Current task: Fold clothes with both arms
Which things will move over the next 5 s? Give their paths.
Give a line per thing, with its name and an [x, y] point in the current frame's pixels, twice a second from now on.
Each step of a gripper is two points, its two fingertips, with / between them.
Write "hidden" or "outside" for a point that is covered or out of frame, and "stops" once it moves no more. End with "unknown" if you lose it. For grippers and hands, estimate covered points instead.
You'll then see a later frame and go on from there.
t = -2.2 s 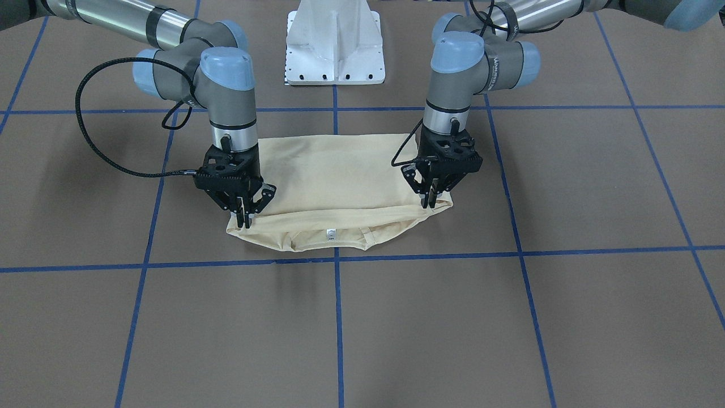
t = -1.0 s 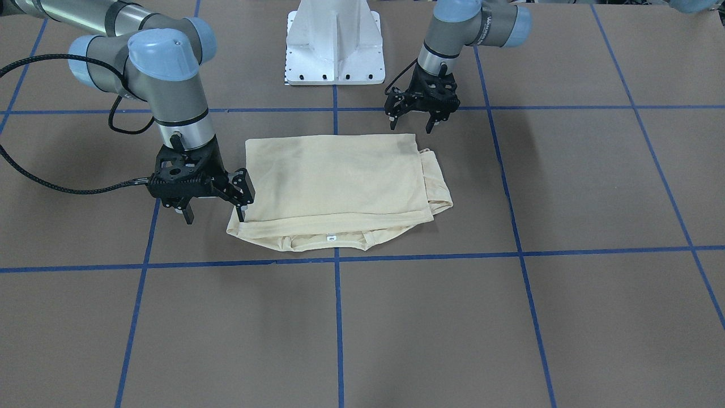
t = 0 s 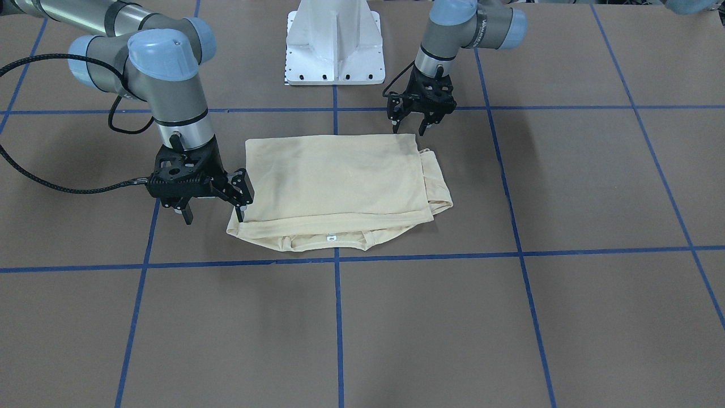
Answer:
cream shirt: [338, 190] [338, 190] [338, 191] [338, 191] [349, 203] [375, 228] [394, 252] [397, 270] stops
robot's left gripper: [420, 135]/[396, 132] [420, 138]/[399, 136] [416, 141]/[398, 139] [407, 142]/[403, 142] [426, 161]/[426, 161] [480, 240]/[479, 240] [450, 334]/[450, 334] [478, 355]/[451, 350] [528, 335]/[479, 324] [537, 325]/[489, 314] [537, 325]/[489, 314]
robot's right gripper: [241, 220]/[193, 222] [240, 220]/[193, 222] [240, 220]/[193, 222] [240, 220]/[193, 222] [240, 220]/[193, 222] [241, 220]/[194, 222] [242, 219]/[196, 221] [252, 215]/[206, 217] [306, 197]/[263, 195] [346, 201]/[309, 195] [343, 214]/[321, 211]

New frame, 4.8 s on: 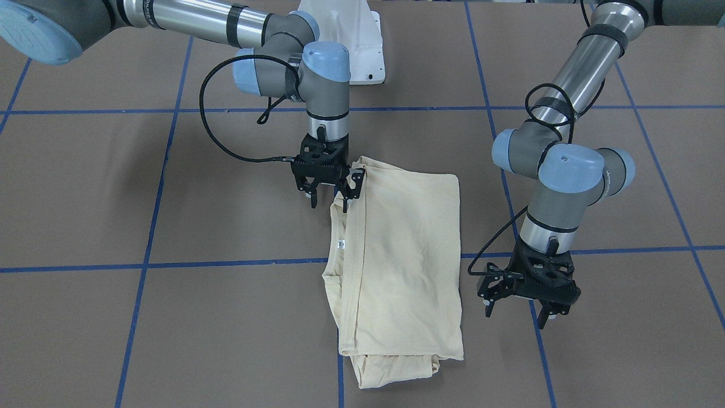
cream shirt: [397, 270] [397, 270] [395, 269] [379, 256] [365, 245] [360, 242] [354, 238] stops
robot's right gripper: [345, 210]/[316, 206] [346, 212]/[327, 209] [347, 207]/[331, 205] [337, 203]/[336, 203] [294, 180]/[293, 180] [290, 173]/[281, 173] [315, 169]/[277, 167] [320, 151]/[281, 149] [323, 150]/[287, 149] [311, 149]/[275, 148] [299, 152]/[264, 151]

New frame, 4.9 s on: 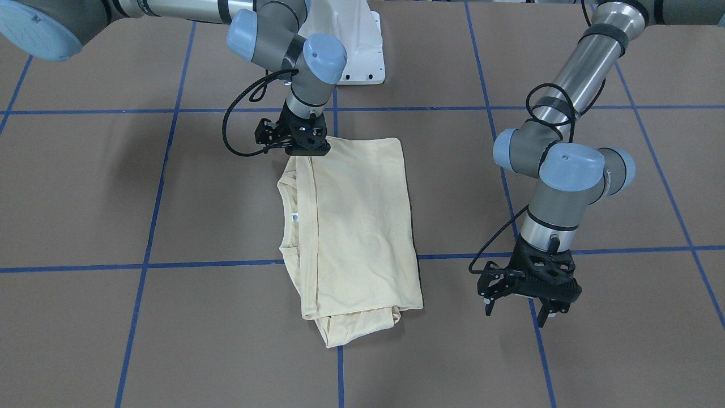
robot's left gripper: [537, 323]/[489, 313] [536, 323]/[488, 312] [535, 323]/[487, 311] [532, 322]/[485, 310] [531, 322]/[484, 310] [532, 321]/[485, 310] [534, 320]/[487, 308] [527, 313]/[480, 301] [487, 248]/[447, 234] [431, 178]/[396, 169] [414, 147]/[382, 143]
robot's right gripper: [302, 151]/[267, 150] [270, 151]/[233, 151] [269, 147]/[231, 148] [301, 184]/[261, 188] [299, 213]/[259, 216] [296, 221]/[257, 223] [279, 235]/[238, 237] [240, 251]/[195, 253] [248, 207]/[200, 209] [266, 164]/[222, 165] [265, 158]/[224, 161]

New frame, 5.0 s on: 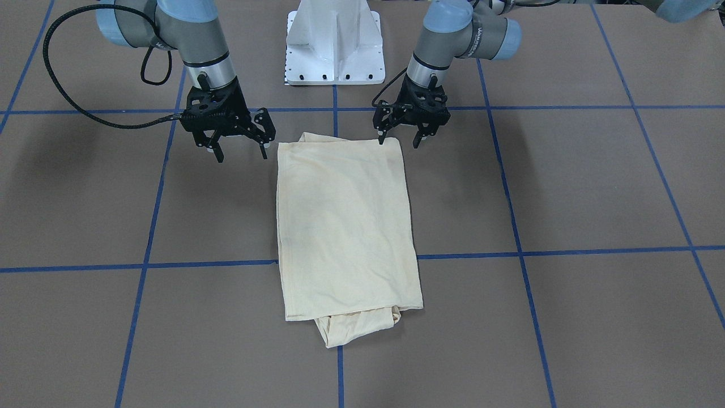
robot's left gripper: [414, 147]/[382, 143] [407, 149]/[387, 147] [407, 149]/[386, 147] [401, 149]/[381, 147] [393, 149]/[387, 149] [390, 147]/[390, 146] stops
robot's right gripper: [265, 158]/[224, 161] [266, 157]/[225, 161] [266, 158]/[225, 161] [266, 157]/[226, 161] [267, 157]/[227, 161] [282, 151]/[243, 152] [310, 142]/[276, 139] [313, 150]/[286, 145] [311, 149]/[291, 145] [306, 148]/[303, 147] [305, 148]/[303, 148]

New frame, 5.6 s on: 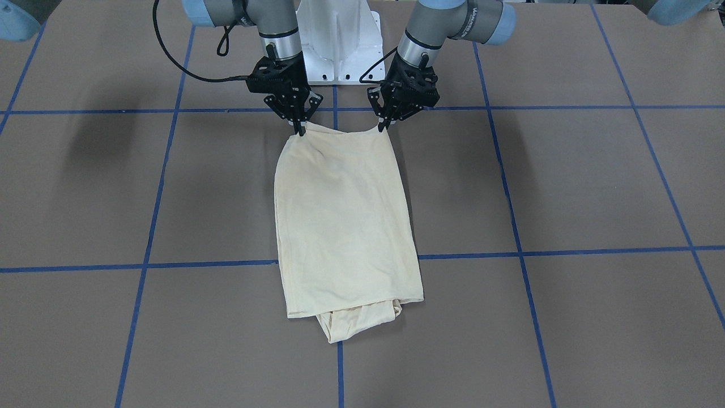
cream shirt: [346, 230] [340, 202] [335, 174] [335, 180] [335, 194] [336, 200] stops
robot's left gripper: [382, 131]/[381, 131] [370, 77]/[369, 76] [373, 86]/[372, 85] [382, 127]/[381, 127] [393, 153]/[392, 153] [399, 185]/[397, 185] [401, 201]/[400, 201] [404, 204]/[394, 203] [435, 199]/[396, 191] [445, 197]/[404, 187] [445, 197]/[404, 187]
robot's right gripper: [302, 135]/[301, 135] [298, 71]/[296, 72] [298, 92]/[296, 92] [293, 135]/[291, 135] [296, 158]/[294, 158] [301, 197]/[299, 197] [297, 214]/[295, 214] [306, 215]/[293, 214] [333, 202]/[294, 200] [334, 197]/[306, 195] [330, 232]/[315, 230]

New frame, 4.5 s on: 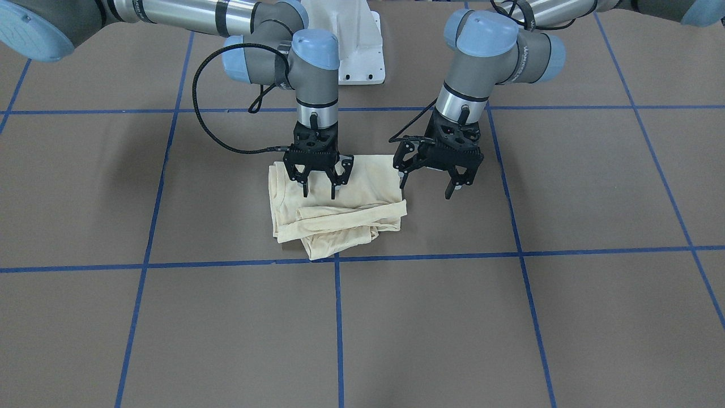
robot's left gripper: [445, 197]/[403, 187] [445, 197]/[404, 187] [444, 196]/[402, 186] [448, 185]/[406, 174] [526, 167]/[478, 156] [705, 164]/[644, 151] outside outside outside outside outside
robot's right gripper: [334, 197]/[306, 195] [330, 230]/[314, 229] [322, 290]/[308, 288] [294, 268]/[246, 266] [147, 216]/[90, 223] outside outside outside stops

